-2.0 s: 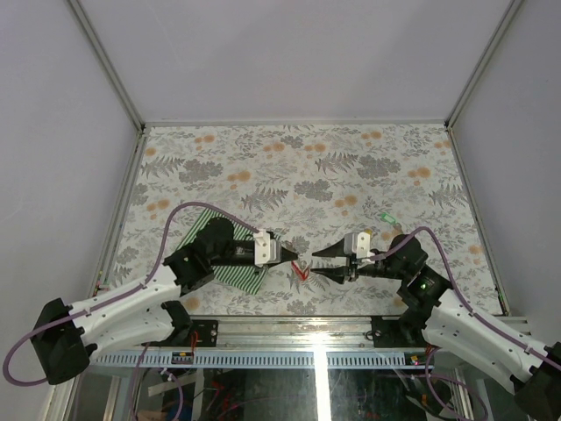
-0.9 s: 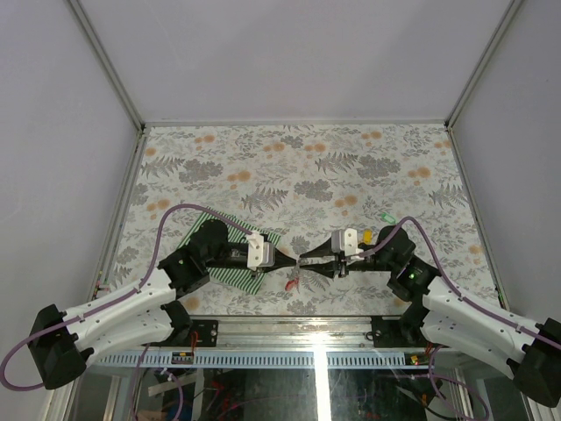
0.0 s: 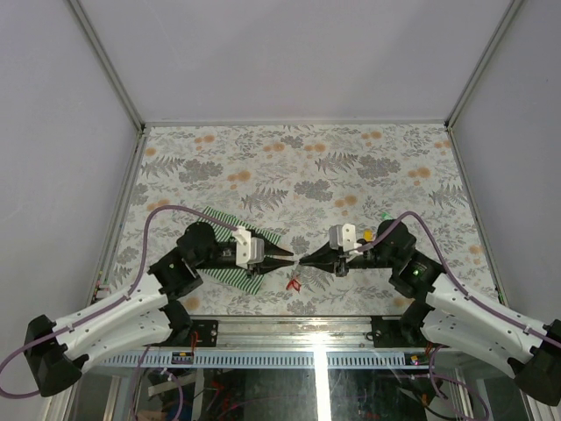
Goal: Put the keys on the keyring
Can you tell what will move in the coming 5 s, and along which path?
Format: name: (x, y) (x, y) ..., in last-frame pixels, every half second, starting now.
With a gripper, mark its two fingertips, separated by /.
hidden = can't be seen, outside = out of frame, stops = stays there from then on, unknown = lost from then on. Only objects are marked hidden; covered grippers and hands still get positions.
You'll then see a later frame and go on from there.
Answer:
metal keyring with red handle and tag: (295, 277) (298, 262) (303, 254) (307, 240) (306, 234) (309, 234) (305, 239) (305, 241) (306, 247) (297, 256) (293, 267)
robot's left gripper: (295, 257)/(295, 262) (290, 238)/(291, 246) (284, 221)/(286, 231) (288, 213)/(289, 222) (298, 209)/(299, 216) (299, 209)/(300, 213) (303, 209)/(303, 213) (304, 216)/(304, 217) (301, 221)/(301, 222) (300, 238)/(300, 238) (299, 249)/(299, 249)
robot's right gripper: (299, 261)/(299, 261) (301, 248)/(301, 248) (306, 231)/(306, 231) (311, 214)/(311, 214) (311, 209)/(311, 209) (311, 210)/(311, 210) (310, 213)/(310, 213) (313, 219)/(314, 213) (314, 230)/(318, 216) (310, 246)/(312, 233) (307, 251)/(308, 238)

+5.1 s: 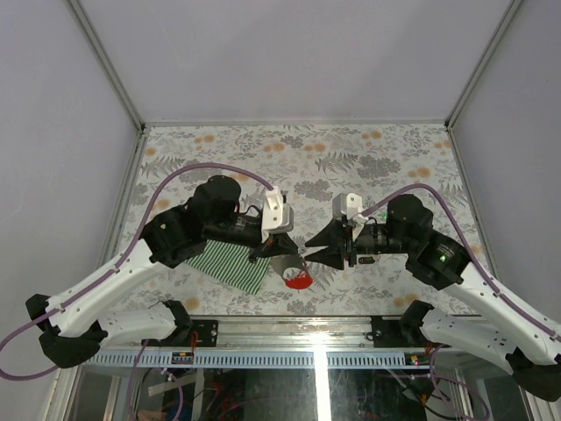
metal keyring with red handle and tag: (293, 270) (301, 274) (305, 275) (309, 276) (308, 252) (306, 228) (301, 227) (299, 227) (300, 224) (303, 226) (307, 232)
robot's left gripper: (299, 251)/(299, 251) (301, 255)/(301, 255) (302, 259)/(302, 259) (300, 256)/(300, 260) (285, 215)/(295, 234) (285, 203)/(301, 223) (298, 207)/(309, 226) (306, 217)/(307, 220) (308, 218)/(309, 221) (301, 202)/(309, 218) (293, 202)/(296, 209)
robot's right gripper: (305, 257)/(305, 245) (303, 261)/(303, 251) (302, 260)/(301, 253) (302, 258)/(302, 258) (306, 234)/(306, 234) (314, 208)/(314, 208) (311, 207)/(311, 207) (309, 209)/(309, 209) (307, 208)/(307, 208) (311, 207)/(311, 207) (317, 209)/(317, 209)

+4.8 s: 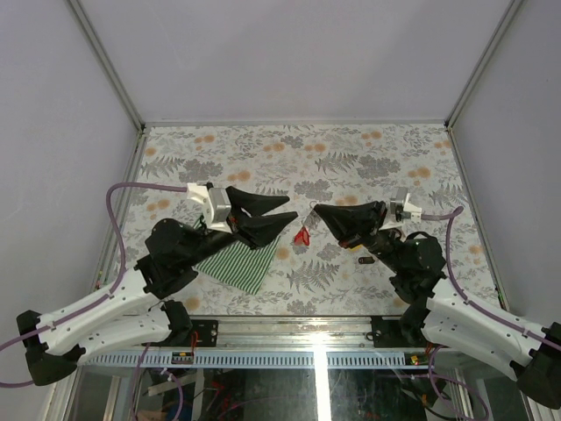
metal keyring with red handle and tag: (305, 227) (310, 239) (312, 247) (308, 247) (315, 249) (321, 249) (317, 253) (313, 259) (309, 264) stops
robot's left gripper: (292, 200)/(297, 211) (294, 206)/(297, 215) (304, 215)/(305, 220) (307, 221)/(308, 228) (314, 225)/(314, 230) (315, 226)/(315, 230) (315, 229)/(315, 229) (308, 238)/(308, 239) (306, 246)/(306, 246) stops
robot's right gripper: (316, 205)/(316, 205) (316, 216)/(316, 216) (318, 222)/(318, 222) (319, 224)/(319, 224) (319, 225)/(319, 225) (318, 227)/(318, 227) (318, 231)/(319, 226) (324, 239)/(326, 228) (318, 246)/(319, 233) (310, 246)/(311, 236) (309, 243)/(309, 243)

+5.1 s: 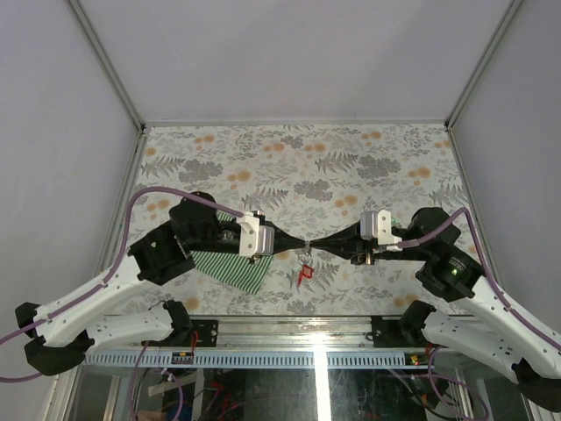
metal keyring with red handle and tag: (305, 264) (308, 260) (303, 258) (311, 261) (315, 260) (310, 259) (310, 260) (305, 258) (294, 258) stops
robot's left gripper: (307, 244)/(307, 245) (307, 239)/(307, 246) (309, 238)/(309, 246) (312, 240)/(312, 244) (312, 239)/(311, 243) (312, 239)/(311, 244) (311, 241)/(311, 242) (307, 240)/(307, 240) (294, 237)/(294, 237) (287, 236)/(287, 236) (287, 237)/(287, 237)
robot's right gripper: (309, 243)/(309, 243) (309, 242)/(309, 242) (310, 242)/(310, 242) (310, 242)/(310, 242) (315, 241)/(315, 241) (313, 241)/(313, 241) (312, 240)/(312, 240) (318, 249)/(322, 227) (326, 226)/(339, 214) (353, 220)/(369, 221) (369, 239)/(385, 247)

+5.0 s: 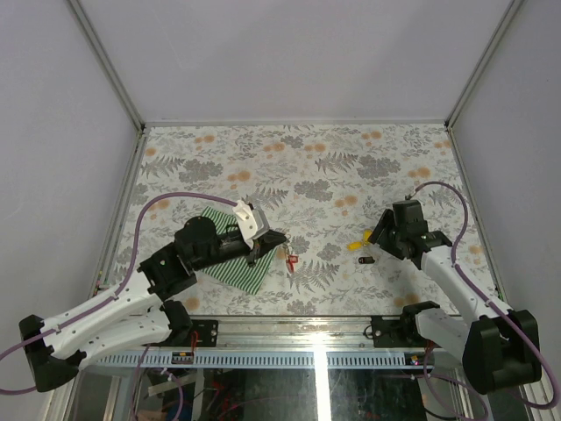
metal keyring with red handle and tag: (289, 256) (291, 256) (289, 257) (290, 257) (291, 254) (287, 251) (289, 249) (290, 242) (290, 233) (290, 226) (289, 222)
key with black tag: (368, 260) (368, 260) (368, 260) (368, 260) (363, 256) (354, 250) (334, 257) (322, 243) (315, 226) (306, 219) (297, 213)
robot's left gripper: (287, 237)/(287, 237) (289, 239)/(289, 239) (289, 239)/(289, 239) (290, 239)/(290, 239) (289, 239)/(290, 239) (287, 231)/(287, 232) (286, 231)/(286, 232) (285, 223)/(286, 223) (287, 212)/(287, 212) (283, 201)/(283, 201) (284, 201)/(284, 201)
robot's right gripper: (370, 239)/(386, 248) (375, 248)/(388, 258) (374, 253)/(382, 259) (375, 255)/(380, 259) (379, 257)/(379, 257) (360, 242)/(360, 242) (332, 253)/(332, 253) (322, 233)/(322, 233) (317, 212)/(317, 212) (299, 210)/(299, 210) (292, 202)/(292, 202)

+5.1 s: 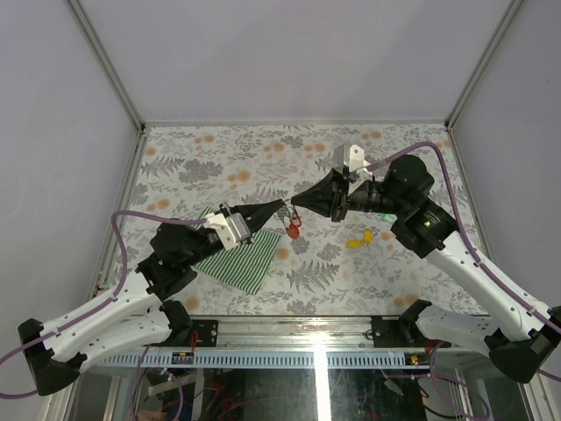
metal keyring with red handle and tag: (288, 220) (288, 219) (287, 217) (286, 217) (286, 217) (285, 218) (285, 231) (287, 242) (290, 247) (294, 250) (295, 250)
key with black tag: (295, 211) (294, 207) (293, 205) (293, 204) (292, 204) (291, 206) (289, 217) (292, 228) (295, 234) (298, 239) (298, 240)
robot's left gripper: (284, 201)/(284, 201) (285, 199)/(285, 199) (285, 199)/(285, 199) (284, 198)/(284, 199) (283, 198)/(283, 199) (283, 200)/(283, 200) (282, 208)/(282, 208) (284, 221)/(284, 221) (288, 227)/(288, 227) (291, 228)/(291, 228) (292, 228)/(292, 229)
robot's right gripper: (291, 199)/(291, 199) (289, 198)/(289, 198) (289, 195)/(289, 195) (289, 194)/(289, 194) (290, 192)/(290, 192) (290, 194)/(291, 192) (296, 201)/(299, 191) (311, 217)/(315, 200) (306, 233)/(307, 214) (299, 230)/(299, 217) (296, 230)/(295, 221)

